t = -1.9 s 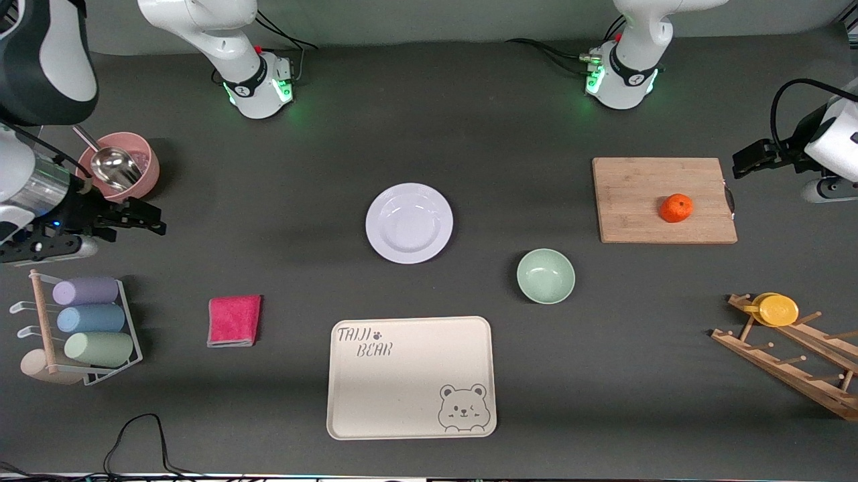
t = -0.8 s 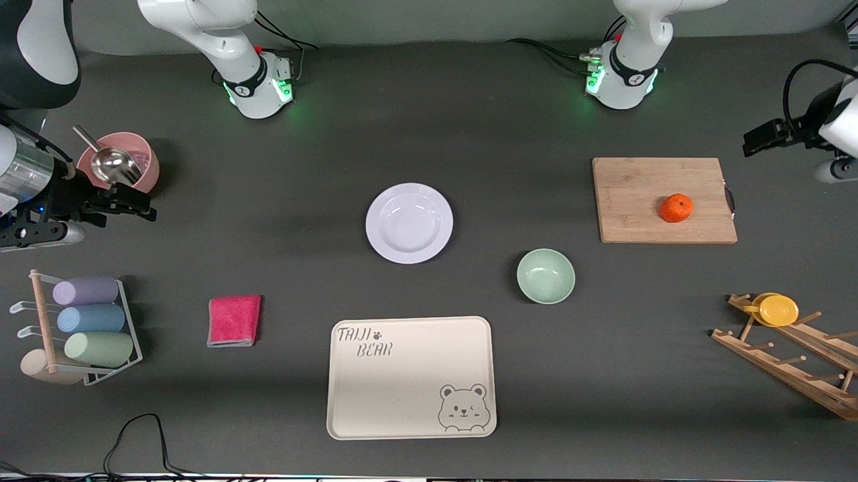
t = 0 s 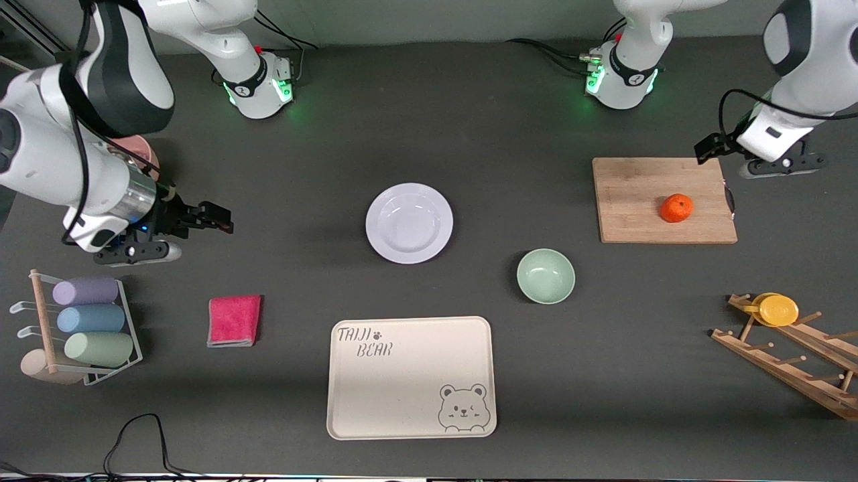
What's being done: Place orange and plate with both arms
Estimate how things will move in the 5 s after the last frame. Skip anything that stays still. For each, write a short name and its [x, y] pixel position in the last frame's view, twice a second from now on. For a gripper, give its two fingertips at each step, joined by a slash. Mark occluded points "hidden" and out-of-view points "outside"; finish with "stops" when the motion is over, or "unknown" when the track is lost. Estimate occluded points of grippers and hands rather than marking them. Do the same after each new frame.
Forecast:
orange fruit: [677, 208] [677, 208] [677, 208] [677, 208] [701, 189] [741, 158] hidden hidden hidden hidden hidden
robot's left gripper: [701, 160]/[745, 155] [678, 189]/[716, 185] [660, 207]/[695, 204] [660, 208]/[692, 205] [663, 207]/[688, 205] [707, 171]/[737, 168] [741, 138]/[781, 136] [596, 188]/[631, 181] [461, 207]/[489, 196] [406, 208]/[430, 199] [397, 212]/[419, 203]
robot's right gripper: [189, 234]/[230, 229] [216, 235]/[257, 227] [218, 234]/[259, 227] [218, 235]/[260, 227] [245, 228]/[282, 220] [276, 225]/[312, 216] [289, 233]/[322, 221] stops

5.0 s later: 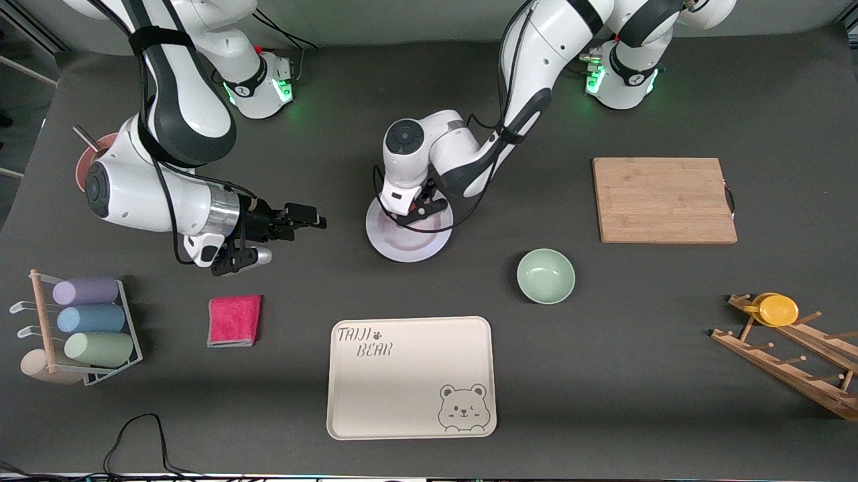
robot's left gripper: [397, 212]/[418, 203] [394, 215]/[419, 205] [406, 230]/[438, 215] [481, 236]/[522, 221] [641, 219]/[691, 212] [738, 192]/[794, 187] [752, 175]/[809, 168] [727, 178]/[781, 174] stops
robot's right gripper: [295, 235]/[325, 224] [295, 235]/[325, 224] [296, 235]/[326, 224] [299, 226]/[324, 215] [314, 219]/[333, 208] [343, 226]/[358, 218] [352, 229]/[365, 220] [358, 230]/[371, 222] [364, 230]/[376, 222] [383, 226]/[389, 222] [383, 227]/[385, 226]

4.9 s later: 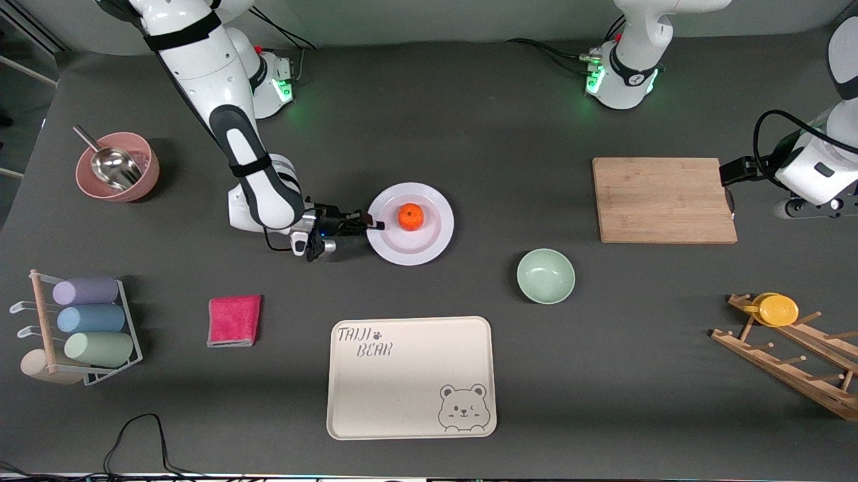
orange fruit: [410, 217] [415, 249] [419, 280] [423, 312] [418, 363] stops
pale lavender plate: [410, 224] [414, 257] [417, 290] [421, 324] [415, 375] stops
robot's right gripper: [383, 227]/[385, 226] [385, 230]/[387, 228] [392, 259]/[393, 257] [388, 322]/[389, 322] [383, 372]/[384, 372] [384, 376]/[386, 375] [383, 374]/[385, 374] [380, 374]/[388, 372] [356, 382]/[381, 370] [319, 377]/[349, 354] [216, 336]/[256, 314]

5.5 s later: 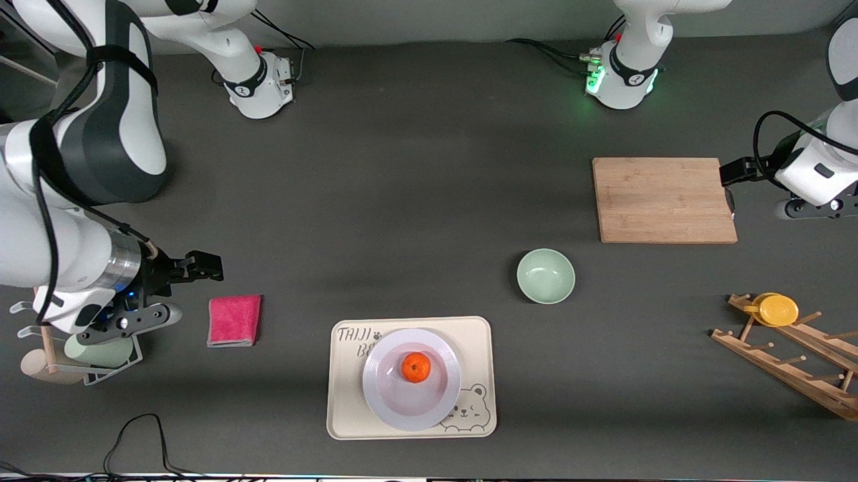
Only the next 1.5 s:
robot's left gripper: [725, 181]/[778, 177] [729, 180]/[782, 176] [740, 178]/[796, 173] [742, 178]/[798, 173]
robot's right gripper: [172, 290]/[220, 276] [141, 241]/[190, 231] [129, 211]/[178, 202] [125, 212]/[175, 204]

